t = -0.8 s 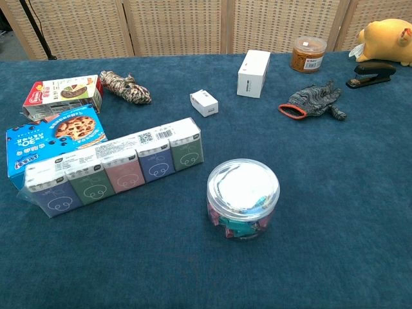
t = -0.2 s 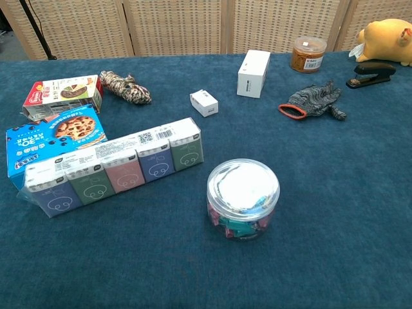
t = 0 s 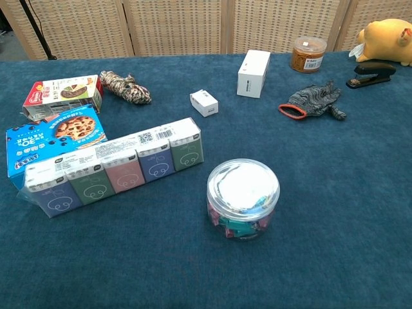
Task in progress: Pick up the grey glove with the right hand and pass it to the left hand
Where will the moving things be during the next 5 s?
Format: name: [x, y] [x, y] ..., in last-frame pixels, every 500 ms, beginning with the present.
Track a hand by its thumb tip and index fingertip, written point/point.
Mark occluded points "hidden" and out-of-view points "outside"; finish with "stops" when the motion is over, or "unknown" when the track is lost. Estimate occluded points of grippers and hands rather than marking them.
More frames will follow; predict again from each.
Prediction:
grey knit glove with orange cuff: [313, 102] [313, 102] [313, 102] [313, 102] [312, 102] [313, 105] [320, 97] [312, 92] [296, 88] [265, 89] [249, 95]
left robot hand: outside outside outside outside outside outside outside outside [29, 142]/[105, 57] [70, 149]/[150, 63] [91, 160]/[170, 74]
right robot hand: outside [411, 108]/[373, 57] [377, 114]/[336, 67] [353, 117]/[316, 75] [335, 118]/[307, 87] [324, 109]/[316, 96] [325, 97]/[323, 88] [314, 91]/[313, 81] [296, 88]/[296, 76] [265, 86]/[265, 73] [250, 93]/[250, 79]

